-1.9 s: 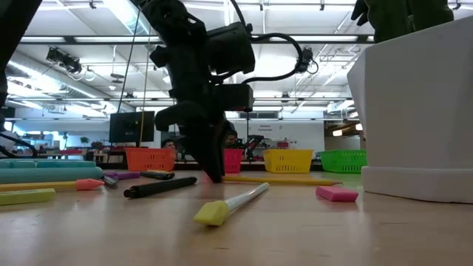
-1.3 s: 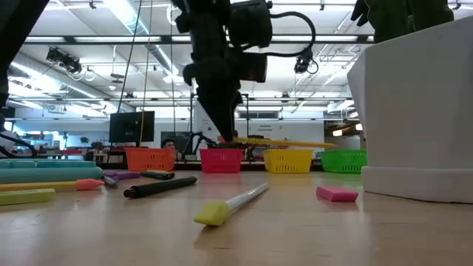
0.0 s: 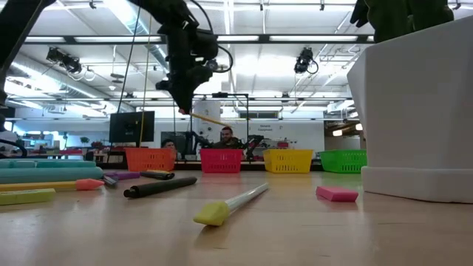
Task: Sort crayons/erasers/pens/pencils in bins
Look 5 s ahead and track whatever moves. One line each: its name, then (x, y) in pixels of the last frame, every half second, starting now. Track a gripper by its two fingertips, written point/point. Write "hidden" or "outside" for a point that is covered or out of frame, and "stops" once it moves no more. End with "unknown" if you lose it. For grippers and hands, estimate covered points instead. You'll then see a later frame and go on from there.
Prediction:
yellow pencil with pink eraser cap: (205, 119) (206, 136) (210, 145) (213, 149) (217, 151) (219, 151) (221, 152) (223, 154) stops
robot's left gripper: (185, 114)/(187, 113) (189, 132)/(191, 131) (198, 138)/(200, 137) (195, 140)/(198, 139) (203, 146)/(206, 145) (203, 146)/(206, 145) (202, 145)/(206, 144) (203, 143)/(213, 138) (223, 126)/(233, 119) (252, 123)/(256, 118) (247, 127)/(250, 126)

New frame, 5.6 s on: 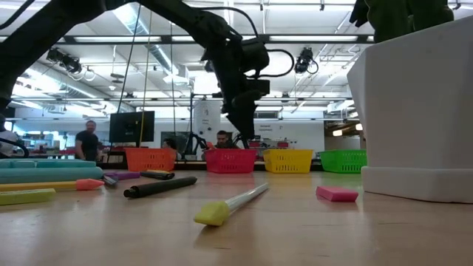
yellow pencil with pink eraser cap: (225, 156) (225, 156) (225, 156) (225, 156) (225, 156) (225, 156) (225, 156) (222, 156) (220, 156) (217, 156) (214, 156)
pink plastic basket: (231, 160) (231, 160) (231, 160) (231, 160) (231, 160) (231, 160) (231, 160) (229, 160) (224, 160) (220, 160) (217, 160)
robot's left gripper: (248, 138)/(252, 138) (247, 146)/(250, 146) (235, 150)/(236, 150) (230, 151)/(231, 151) (221, 147)/(221, 147) (248, 134)/(249, 134) (240, 152)/(241, 153) (233, 155)/(233, 155) (225, 156)/(226, 156) (219, 157)/(219, 157) (217, 148)/(217, 148)

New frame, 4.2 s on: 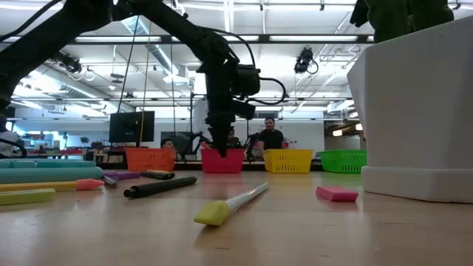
robot's left gripper: (222, 156)/(222, 157) (218, 157)/(218, 157) (215, 139)/(216, 139) (225, 103)/(228, 101) (228, 80)/(236, 75) (211, 63)/(234, 48) (213, 44)/(245, 26) (214, 75)/(250, 60) (186, 147)/(233, 132) (173, 155)/(211, 145) (206, 178)/(245, 168)
robot's right gripper: (352, 23)/(357, 26) (352, 23)/(357, 26) (352, 23)/(357, 26) (352, 21)/(357, 25) (368, 26)/(372, 30) (368, 24)/(374, 29) (361, 20)/(362, 25) (365, 16)/(363, 22) stops

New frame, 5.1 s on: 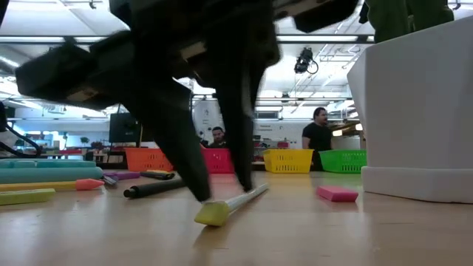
silver pencil with yellow eraser cap: (232, 204) (222, 206) (225, 205) (228, 203) (234, 193) (256, 151) (237, 130) (219, 108) (215, 113) (215, 125) (215, 134)
robot's left gripper: (207, 192)/(245, 183) (188, 209)/(223, 204) (187, 243)/(225, 238) (207, 230)/(215, 229) (229, 197)/(242, 194) (249, 152)/(261, 149) (236, 130)/(243, 129) (219, 106)/(223, 105) (202, 107)/(205, 106) (202, 119)/(205, 118) (202, 129)/(205, 127)
robot's right gripper: (362, 15)/(361, 21) (362, 15)/(362, 21) (362, 15)/(362, 21) (362, 15)/(361, 21) (362, 15)/(361, 21) (363, 15)/(361, 21) (386, 14)/(382, 21) (396, 4)/(393, 12) (393, 5)/(393, 13) stops

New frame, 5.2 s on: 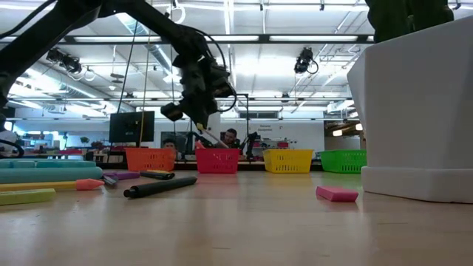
silver pencil with yellow eraser cap: (214, 137) (216, 141) (220, 147) (220, 153) stops
robot's left gripper: (200, 129)/(204, 127) (200, 130)/(204, 129) (206, 137)/(210, 135) (205, 139)/(213, 135) (204, 114)/(210, 110) (197, 75)/(206, 69) (134, 79)/(150, 70) (119, 88)/(131, 82) (80, 128)/(78, 125) (63, 158)/(57, 157) (88, 165)/(84, 164)
robot's right gripper: (391, 6)/(392, 14) (385, 10)/(387, 17) (384, 10)/(386, 17) (383, 11)/(385, 18) (383, 11)/(385, 18) (374, 8)/(375, 15) (376, 5)/(375, 12) outside/(365, 7) (346, 5)/(345, 15) stops

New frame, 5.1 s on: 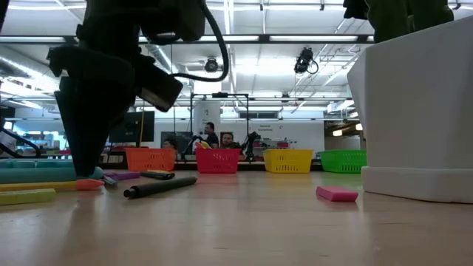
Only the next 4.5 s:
yellow pencil with pink eraser cap: (43, 186) (43, 186) (43, 179) (45, 161) (82, 121) (174, 102) (220, 92) (222, 96) (229, 110) (225, 123)
robot's left gripper: (86, 171)/(82, 172) (83, 189)/(78, 193) (84, 187)/(82, 189) (85, 166)/(85, 166) (138, 113)/(141, 111) (211, 80)/(214, 78) (230, 59)/(232, 57) (219, 71)/(222, 70) (246, 84)/(248, 84) (240, 101)/(241, 102)
robot's right gripper: (347, 4)/(347, 14) (346, 4)/(348, 14) (345, 7)/(346, 16) (344, 8)/(346, 17) (343, 9)/(345, 19) (343, 9)/(345, 19) (341, 13)/(344, 22) (341, 13)/(344, 22) (351, 13)/(354, 22) (351, 14)/(354, 22)

